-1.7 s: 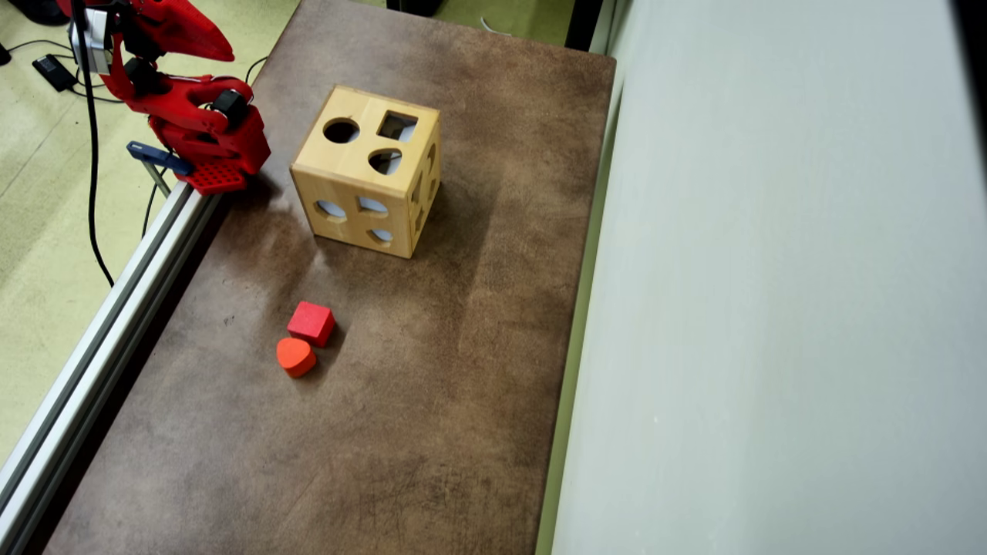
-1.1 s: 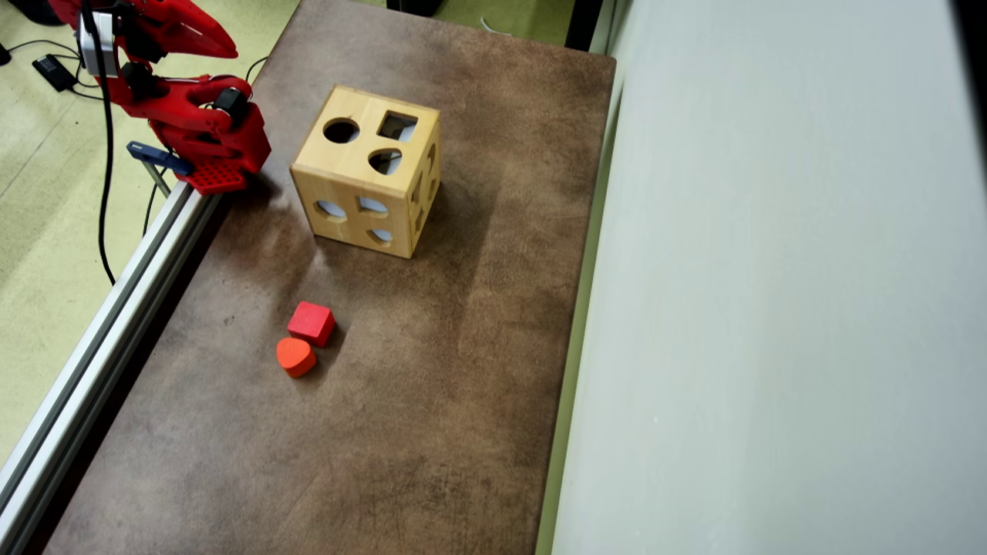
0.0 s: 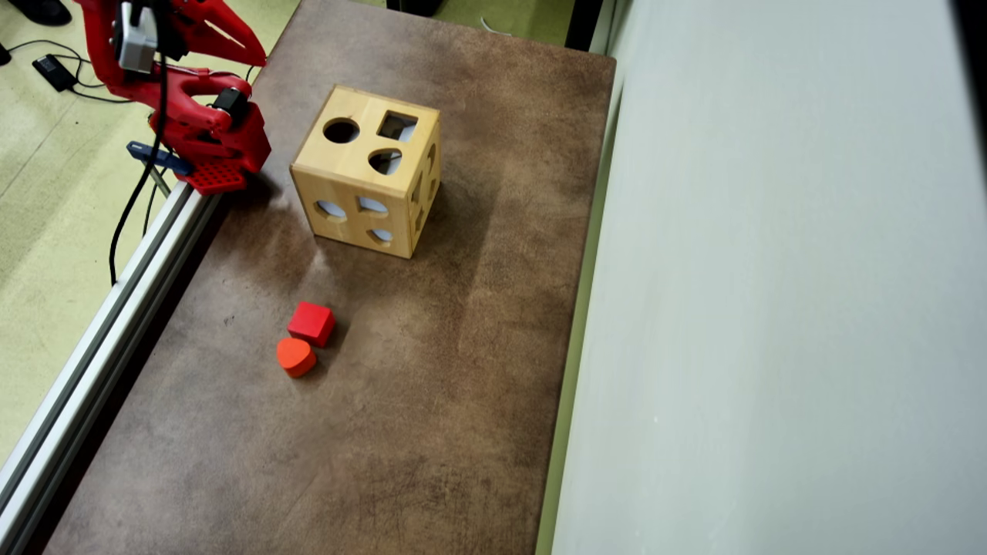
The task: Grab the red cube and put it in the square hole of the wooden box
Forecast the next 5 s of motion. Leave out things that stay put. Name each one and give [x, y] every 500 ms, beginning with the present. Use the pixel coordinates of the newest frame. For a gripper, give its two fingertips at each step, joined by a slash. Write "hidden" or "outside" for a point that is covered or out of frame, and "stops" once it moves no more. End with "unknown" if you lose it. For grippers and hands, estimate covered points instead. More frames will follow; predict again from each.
gripper: [279, 63]/[278, 63] [278, 103]/[278, 103] [281, 176]/[281, 176] [263, 239]/[263, 240] [277, 273]/[277, 274] [285, 290]/[273, 300] [287, 292]/[273, 307] [286, 293]/[263, 320] [289, 297]/[263, 324] [291, 300]/[266, 328] [294, 307]/[270, 334]

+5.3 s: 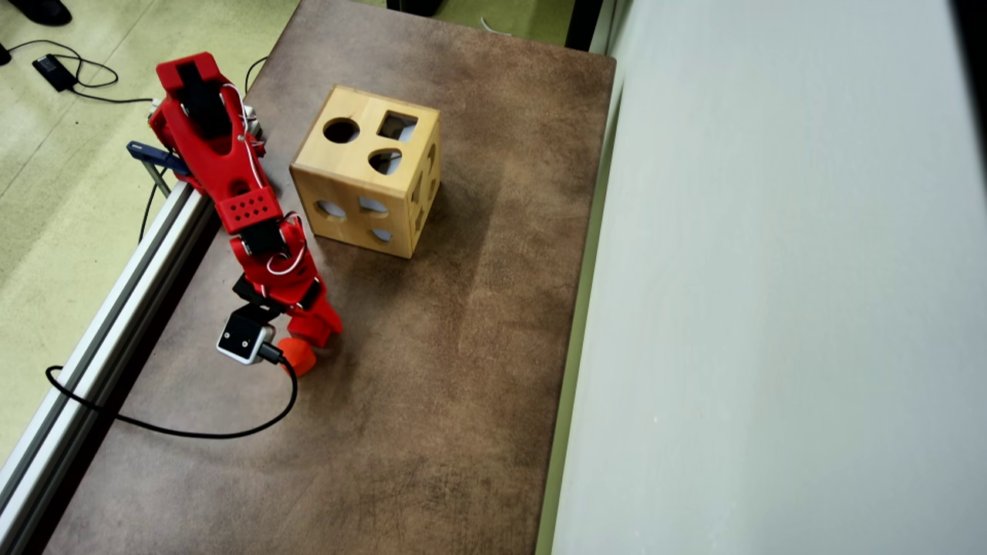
red cube: [311, 324] [311, 324] [309, 324] [306, 324] [306, 309] [311, 272] [317, 236] [356, 150] [379, 122] [387, 94] [387, 105]
gripper: [296, 310]/[272, 338] [296, 310]/[272, 337] [296, 310]/[272, 337] [295, 310]/[279, 329] [294, 310]/[280, 327] [283, 282]/[267, 299] [304, 236]/[287, 252] [351, 148]/[336, 166] [372, 122]/[359, 139] [383, 93]/[372, 111] [379, 101]/[367, 118]

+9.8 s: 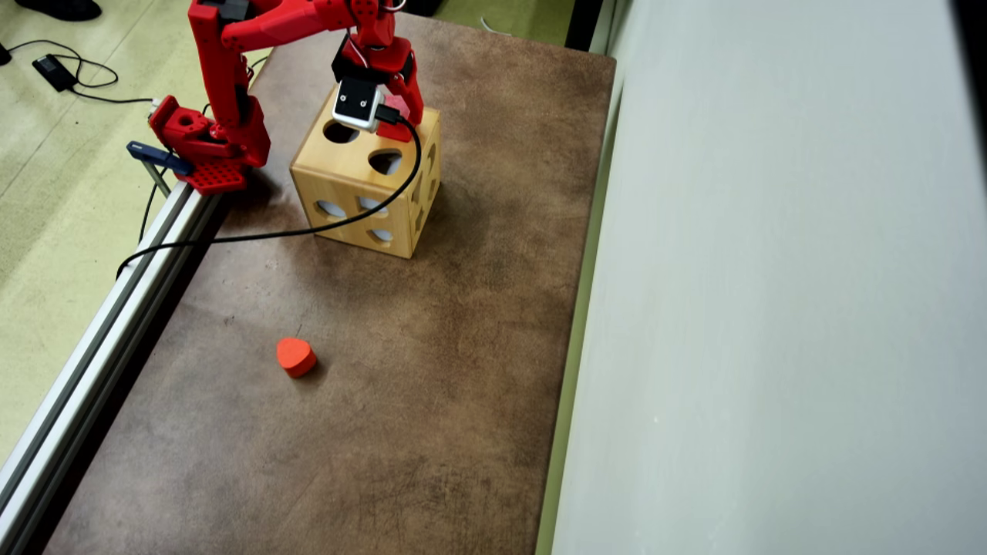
gripper: [389, 117]/[377, 135] [389, 117]/[377, 135] [380, 120]/[358, 152] [380, 111]/[355, 144] [376, 92]/[365, 106] [355, 57]/[355, 58] [299, 66]/[299, 67] [277, 72]/[277, 73] [255, 55]/[255, 55] stops

